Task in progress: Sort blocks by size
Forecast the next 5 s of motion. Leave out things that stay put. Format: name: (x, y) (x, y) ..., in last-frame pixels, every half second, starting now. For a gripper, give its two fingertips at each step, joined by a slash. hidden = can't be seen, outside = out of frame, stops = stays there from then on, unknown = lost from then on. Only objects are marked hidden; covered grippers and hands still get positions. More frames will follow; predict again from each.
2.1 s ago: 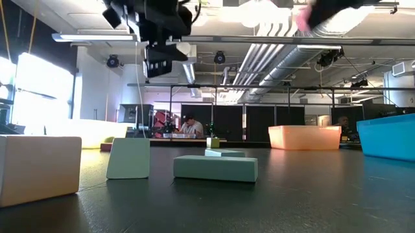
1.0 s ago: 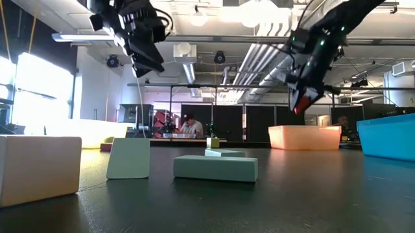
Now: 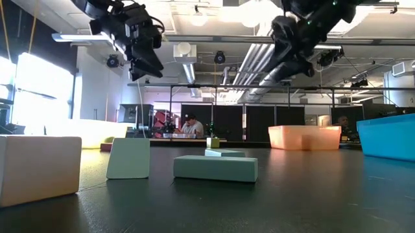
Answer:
left gripper: (162, 76)/(163, 69) (173, 71)/(177, 62) (169, 73)/(174, 65) (162, 76)/(165, 71) (157, 79)/(159, 75) (159, 77)/(161, 67) (158, 75)/(159, 64) (157, 72)/(157, 62) outside outside outside
right gripper: (265, 72)/(275, 82) (269, 88)/(274, 99) outside outside outside outside outside outside outside outside outside

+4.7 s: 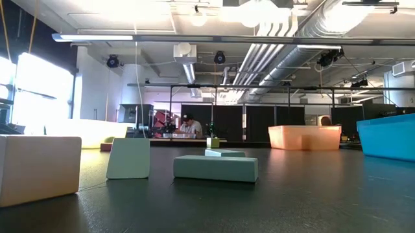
left gripper: outside outside outside outside outside outside outside (90, 103)/(97, 105) (92, 97)/(105, 96) (120, 75)/(133, 66) (152, 71)/(162, 59)
right gripper: outside outside outside outside outside outside outside (222, 0)/(221, 21) (225, 0)/(224, 15) (225, 0)/(223, 12) (217, 14)/(224, 30)

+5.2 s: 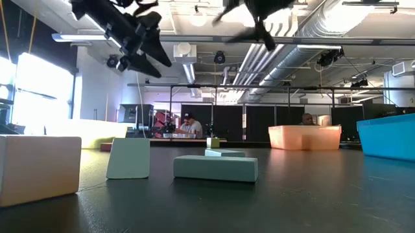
yellow cube: (213, 142) (213, 142) (215, 142) (218, 142) (221, 142) (213, 126) (188, 100) (165, 75) (159, 49) (155, 31) (160, 45)
left gripper: (160, 77)/(171, 66) (156, 77)/(168, 66) (150, 78)/(162, 67) (143, 78)/(154, 68) (136, 79)/(146, 70) (134, 79)/(143, 72) (140, 66)/(146, 62) (151, 51)/(154, 47) (158, 49)/(160, 46) (164, 48)/(166, 45) (165, 51)/(167, 47)
right gripper: (213, 23)/(225, 42) (213, 83)/(224, 91) (214, 114)/(224, 116) (216, 125)/(226, 126) (217, 135)/(227, 135) (209, 123)/(219, 123) (184, 95)/(196, 100) (162, 68)/(172, 79) (159, 41)/(165, 55) (157, 22)/(159, 39) (161, 37)/(162, 53)

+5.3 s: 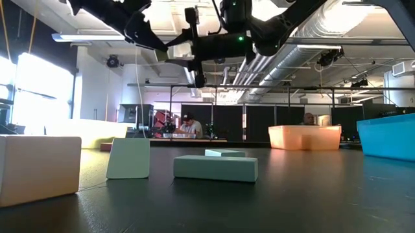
left gripper: (165, 52)/(167, 49) (167, 56)/(170, 53) (165, 59)/(168, 56) (149, 71)/(153, 69) (123, 90)/(129, 89) (97, 108)/(105, 109) (103, 101)/(112, 100) (126, 82)/(133, 76) (131, 80)/(137, 72) stops
right gripper: (164, 46)/(164, 61) (162, 46)/(163, 61) (159, 46)/(162, 62) (160, 49)/(164, 65) (162, 54)/(167, 71) (165, 58)/(171, 76) (187, 72)/(198, 86) (216, 87)/(231, 96) outside outside outside

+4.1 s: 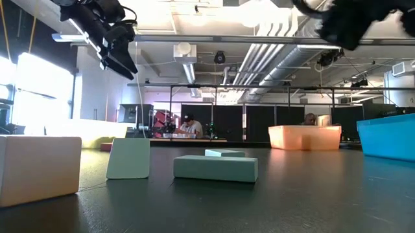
long red block: hidden hidden hidden hidden hidden (396, 146) (369, 108) hidden hidden hidden hidden
left gripper: (132, 80)/(137, 72) (133, 79)/(138, 71) (134, 79)/(139, 71) (135, 78)/(140, 70) (135, 77)/(141, 69) (136, 77)/(141, 69) (136, 77)/(141, 70) (134, 77)/(137, 69) (130, 77)/(133, 68) (118, 74)/(122, 64) (93, 66)/(100, 54)
right gripper: outside outside outside outside outside (381, 144)/(409, 153) (352, 105)/(365, 109) (321, 86)/(334, 95) (291, 74)/(307, 90) (260, 69)/(277, 90) (225, 73)/(240, 97)

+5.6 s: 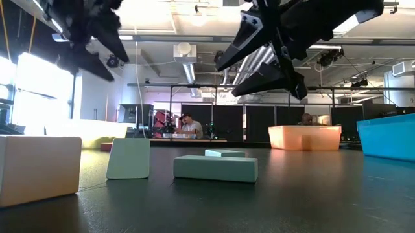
left gripper: (113, 81)/(127, 61) (30, 91)/(36, 87) outside outside outside outside outside outside outside outside outside
right gripper: (217, 70)/(232, 95) (239, 59)/(252, 82) (261, 50)/(275, 68) (283, 42)/(297, 53) (294, 36)/(309, 45) (289, 35)/(303, 44) (284, 34)/(298, 44) (281, 34)/(295, 44) stops

